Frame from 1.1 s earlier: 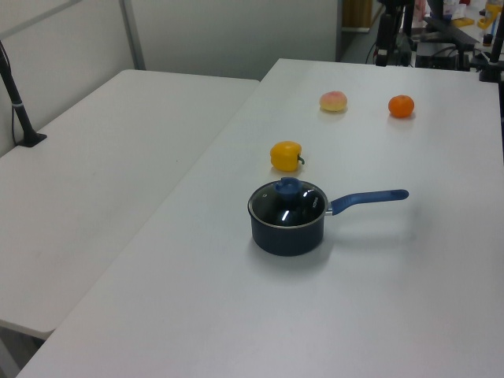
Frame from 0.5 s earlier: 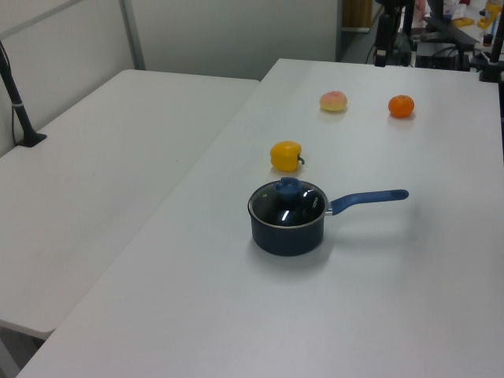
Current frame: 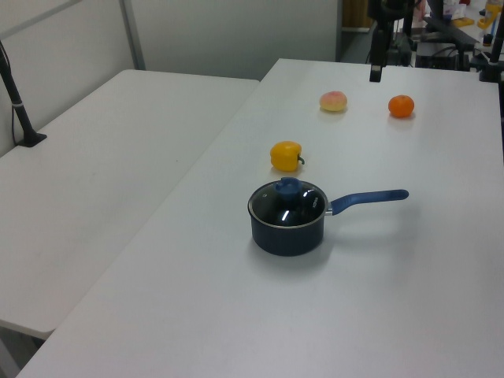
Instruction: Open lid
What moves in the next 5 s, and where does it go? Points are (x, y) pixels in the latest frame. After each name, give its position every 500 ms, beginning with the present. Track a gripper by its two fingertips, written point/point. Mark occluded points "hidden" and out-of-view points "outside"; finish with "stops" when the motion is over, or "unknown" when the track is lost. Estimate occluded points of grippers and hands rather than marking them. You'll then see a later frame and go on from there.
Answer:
glass lid with blue knob: (288, 203) (288, 203) (288, 203) (288, 203) (288, 203) (288, 203) (288, 204) (286, 200) (297, 171) (334, 120) (370, 103)
gripper: (383, 72)/(377, 87) (361, 97)/(349, 112) (324, 130)/(307, 145) (303, 164)/(289, 183) (292, 178)/(277, 199) (291, 177)/(277, 200) (288, 190)/(280, 208) (287, 190)/(278, 207) (291, 161)/(282, 177) (326, 105)/(318, 120) (374, 80)/(371, 93)

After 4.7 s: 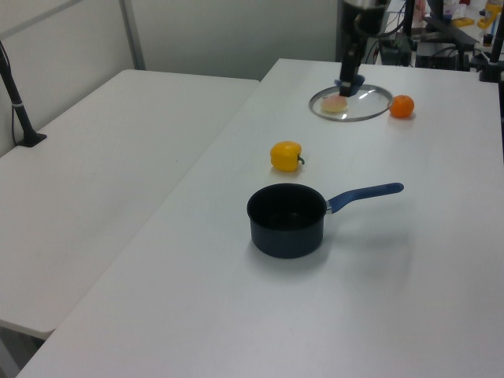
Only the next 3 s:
glass lid with blue knob: (351, 102) (384, 104) (418, 118) (414, 150) (405, 165) (400, 172) (399, 173)
gripper: (350, 89)/(344, 103) (384, 85)/(382, 98) (411, 106)/(413, 119) (410, 140)/(412, 153) (400, 156)/(401, 169) (401, 156)/(402, 173) (403, 108)/(399, 126)

